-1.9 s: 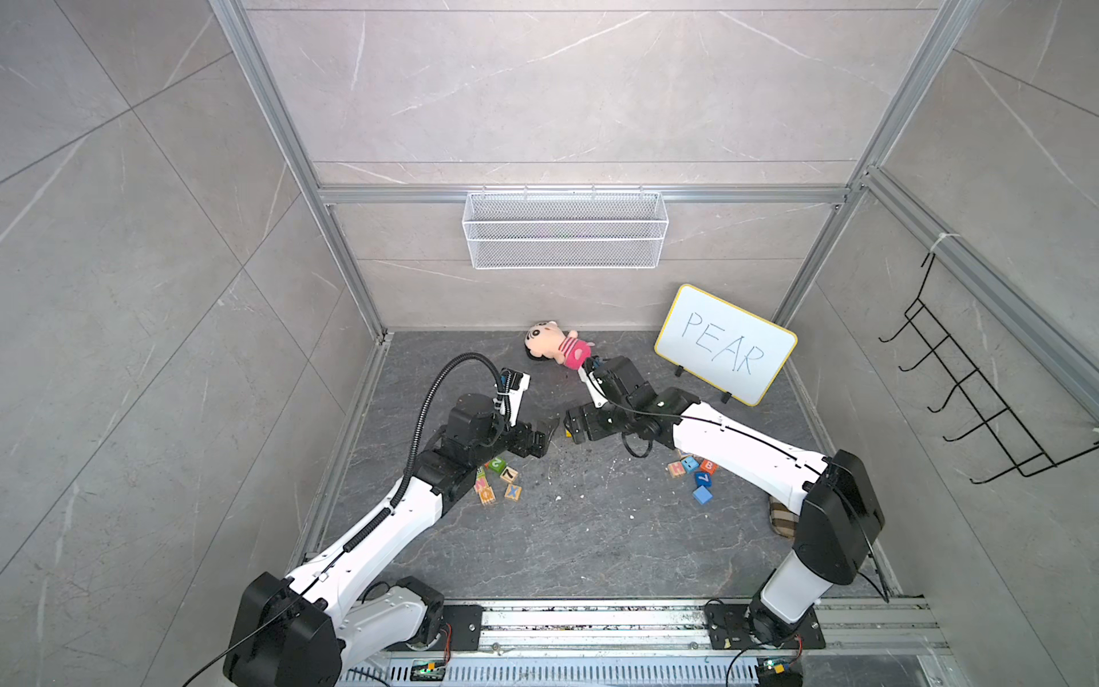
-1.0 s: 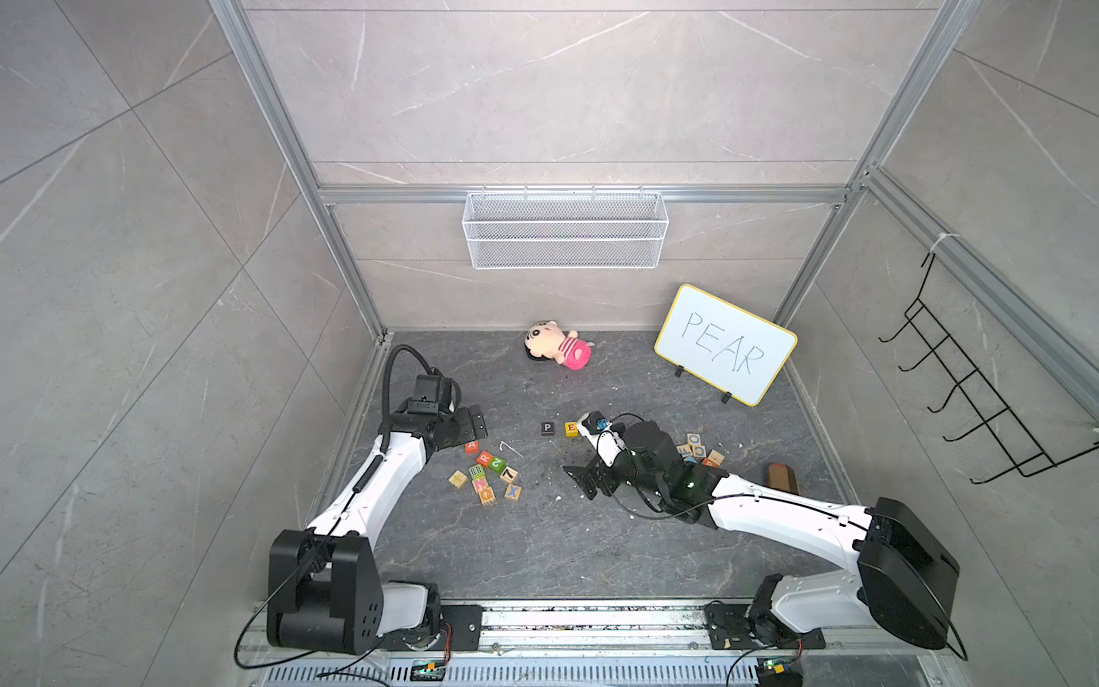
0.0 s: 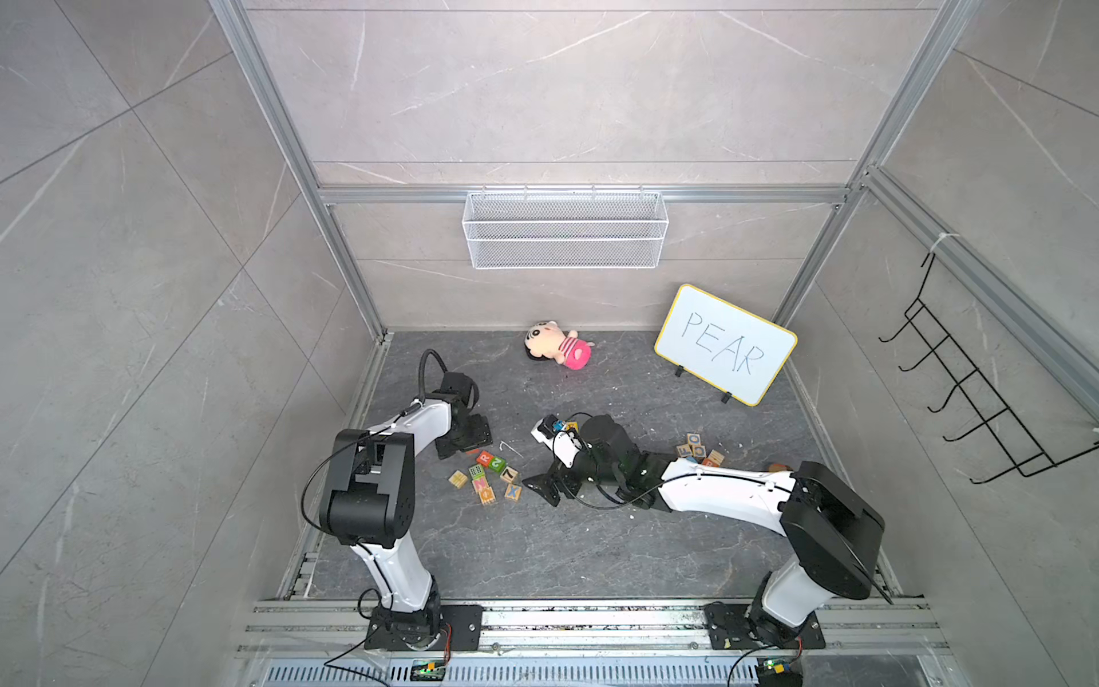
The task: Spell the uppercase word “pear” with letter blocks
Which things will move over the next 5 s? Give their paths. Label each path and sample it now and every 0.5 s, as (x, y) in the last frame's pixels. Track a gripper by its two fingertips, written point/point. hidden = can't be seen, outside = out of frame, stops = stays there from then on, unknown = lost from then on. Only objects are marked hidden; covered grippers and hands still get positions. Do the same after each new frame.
robot's left gripper: (456, 452)/(486, 442) (457, 451)/(479, 444) (467, 446)/(485, 442) (471, 444)/(483, 442) (471, 444)/(482, 442) (471, 439)/(483, 437) (479, 426)/(492, 425) (492, 428)/(505, 427) (541, 410)/(554, 409) (588, 410)/(600, 410) (601, 409)/(612, 409)
robot's right gripper: (524, 483)/(546, 447) (521, 485)/(546, 454) (524, 481)/(549, 449) (524, 480)/(549, 449) (524, 480)/(550, 449) (527, 480)/(554, 450) (538, 460)/(568, 437) (553, 449)/(584, 432) (569, 434)/(602, 419) (617, 425)/(656, 417) (626, 429)/(665, 423)

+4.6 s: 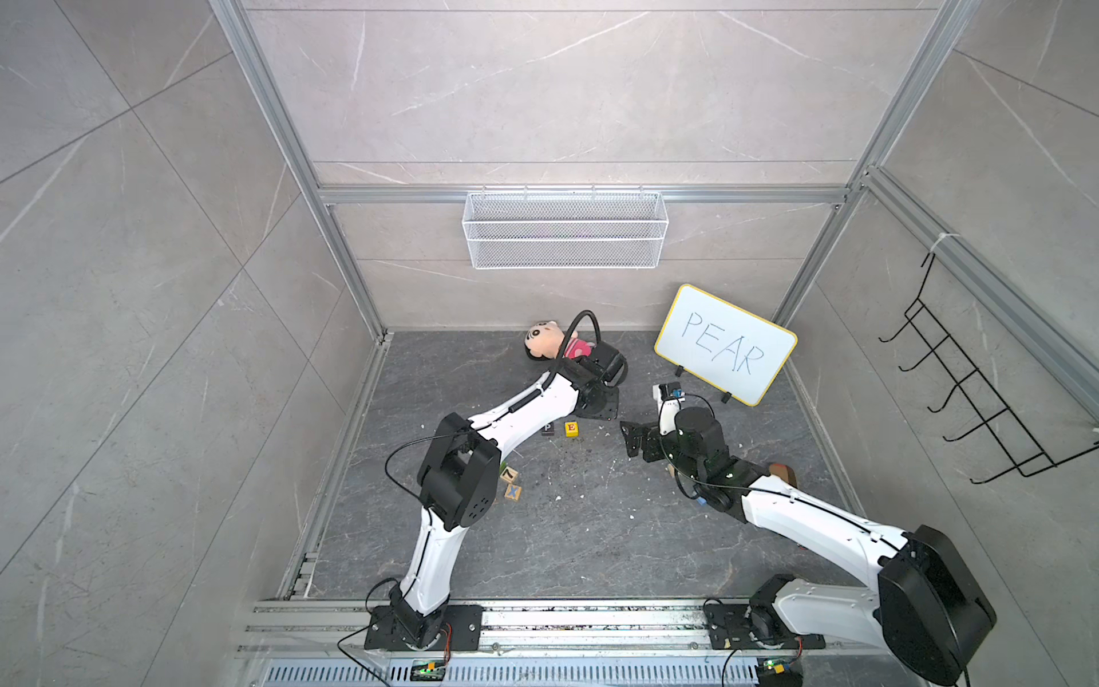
robot's left gripper: (594, 409)/(606, 410) (600, 412)/(611, 413) (593, 418)/(605, 418) (590, 425)/(602, 424) (590, 426)/(601, 425) (587, 426)/(604, 425) (590, 403)/(608, 402) (583, 389)/(602, 389) (570, 402)/(590, 402) (518, 425)/(543, 421) (476, 461)/(502, 452)
robot's right gripper: (621, 424)/(660, 416) (627, 430)/(666, 425) (624, 430)/(662, 426) (620, 434)/(657, 429) (618, 435)/(655, 430) (618, 436)/(654, 431) (621, 432)/(658, 428) (618, 433)/(654, 429) (610, 438)/(639, 432) (561, 454)/(589, 431) (542, 462)/(569, 435)

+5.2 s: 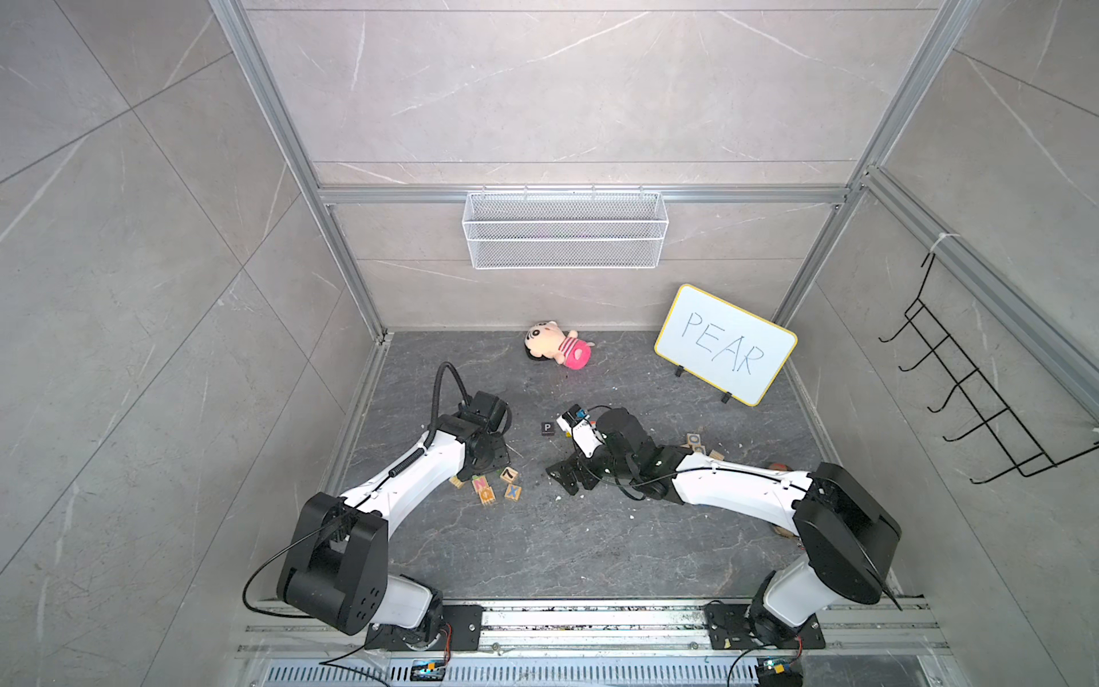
robot's left gripper: (474, 468)/(500, 459) (481, 467)/(505, 458) (485, 468)/(509, 460) (481, 463)/(505, 455) (482, 457)/(501, 451) (483, 455)/(501, 450) (480, 455)/(501, 450) (481, 456)/(498, 451) (484, 455)/(496, 452) (483, 451)/(495, 447) (504, 415)/(517, 413)
robot's right gripper: (547, 471)/(575, 444) (549, 466)/(577, 439) (549, 466)/(577, 438) (549, 466)/(577, 438) (549, 465)/(578, 438) (552, 467)/(580, 440) (551, 466)/(579, 439) (551, 466)/(579, 439) (551, 466)/(579, 439) (552, 462)/(581, 435) (572, 432)/(607, 413)

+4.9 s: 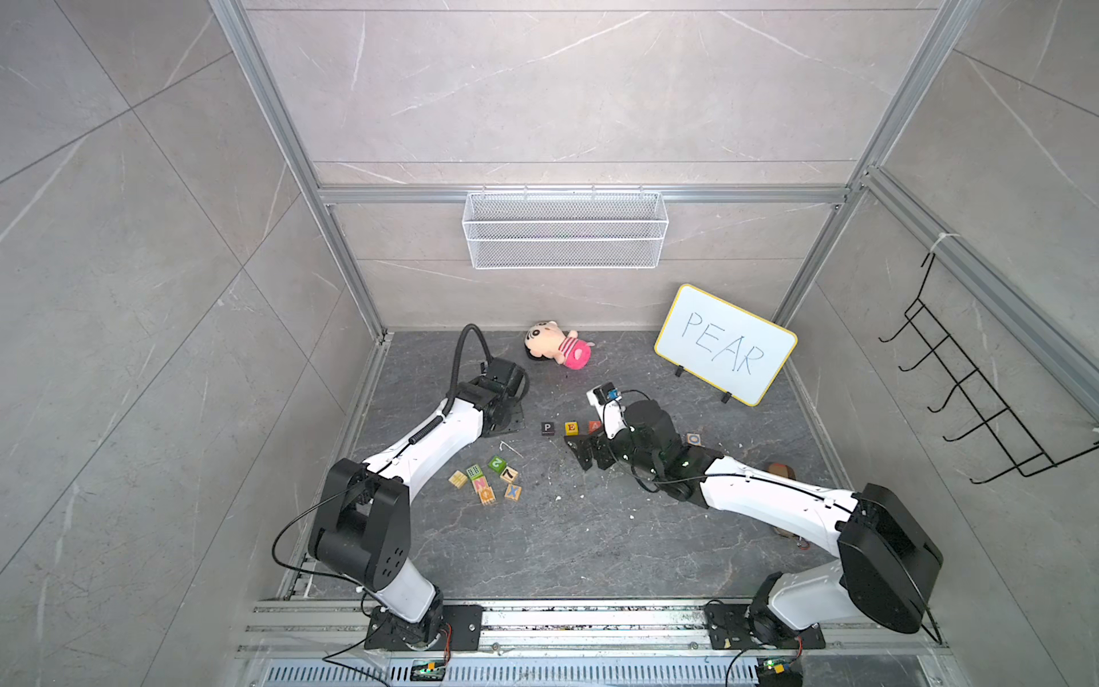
robot's left gripper: (497, 424)/(509, 422) (565, 389)/(578, 388) (612, 390)/(625, 391) (616, 416)/(628, 417) (617, 422)/(628, 423) (617, 424)/(629, 425) (617, 427)/(628, 427) (613, 426)/(628, 427) (611, 402)/(630, 403) (493, 403)/(537, 406) (411, 454)/(458, 448)
robot's right gripper: (565, 439)/(599, 417) (609, 426)/(646, 416) (640, 433)/(679, 429) (647, 437)/(687, 435) (645, 437)/(685, 435) (645, 437)/(685, 435) (646, 437)/(686, 435) (646, 438)/(686, 435) (646, 439)/(685, 437) (656, 424)/(698, 417) (673, 426)/(718, 421)

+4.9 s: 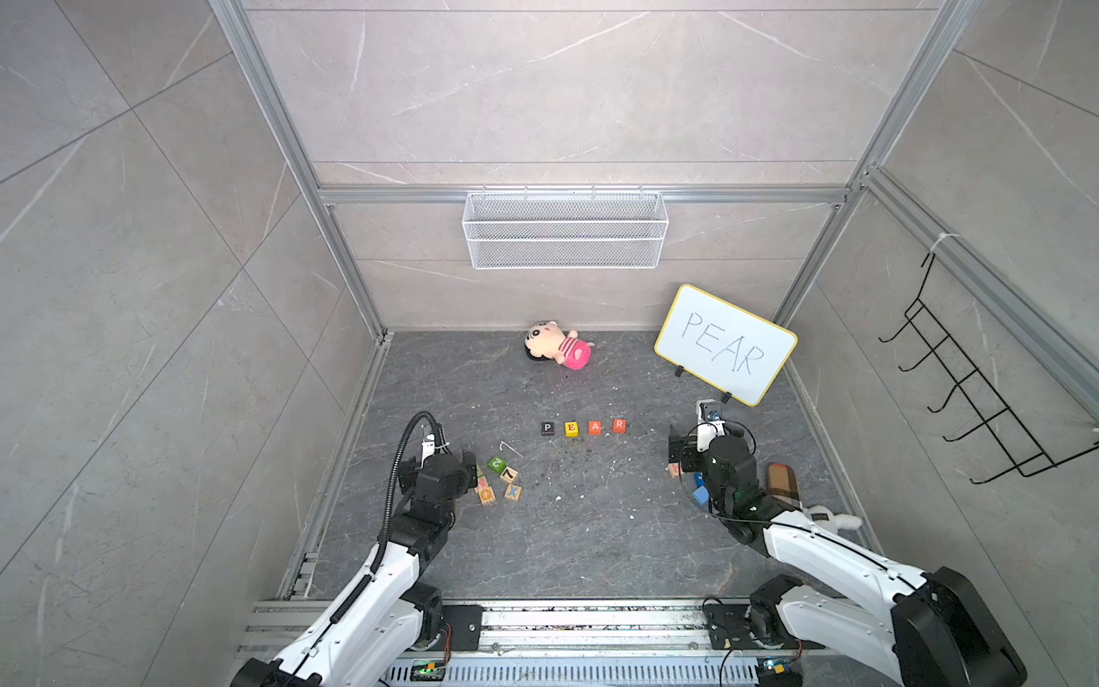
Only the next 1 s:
robot's right gripper: (672, 427)/(717, 422) (685, 424)/(732, 424) (699, 419)/(744, 423)

